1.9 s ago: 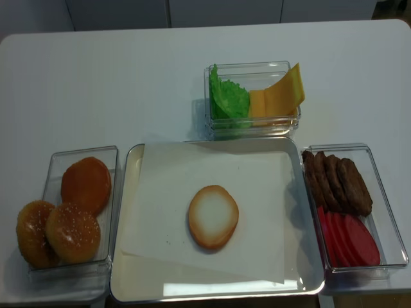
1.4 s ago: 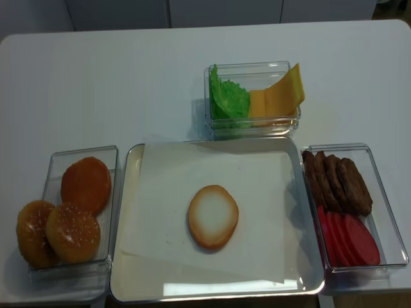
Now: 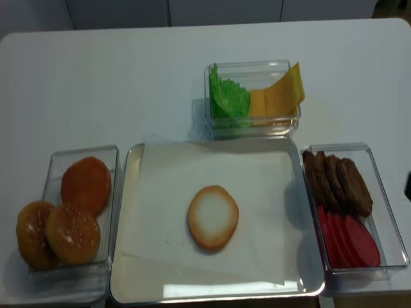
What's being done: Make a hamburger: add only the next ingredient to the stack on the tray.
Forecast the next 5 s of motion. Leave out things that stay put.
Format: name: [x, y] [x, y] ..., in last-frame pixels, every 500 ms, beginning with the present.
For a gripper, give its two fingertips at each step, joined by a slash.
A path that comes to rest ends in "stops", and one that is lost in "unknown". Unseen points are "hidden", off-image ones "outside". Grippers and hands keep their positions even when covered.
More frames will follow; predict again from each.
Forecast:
green lettuce leaf: [222, 98] [222, 98] [222, 98] [222, 98] [222, 98] [222, 96] [222, 95] [230, 99] [242, 105] [243, 124] [241, 147]
black robot gripper: outside outside [265, 56]/[264, 41] [238, 73]/[236, 58] [211, 90]/[207, 74] [214, 82]/[211, 70] [218, 74]/[214, 66] [229, 77]/[226, 69] [244, 82]/[241, 76] [245, 106]/[242, 99] [242, 136]/[239, 129]

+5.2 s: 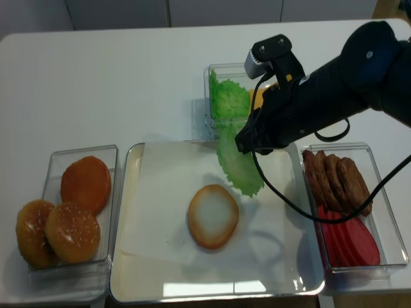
green lettuce leaf: [240, 158] [231, 176] [223, 195] [219, 204] [218, 212] stops
black robot gripper: [241, 151]/[238, 143] [231, 171]/[227, 163] [222, 191]/[217, 183] [219, 207]/[214, 198] [216, 217]/[210, 207] [238, 204]/[232, 193] [308, 165]/[305, 152] [355, 217]/[352, 204] outside outside outside

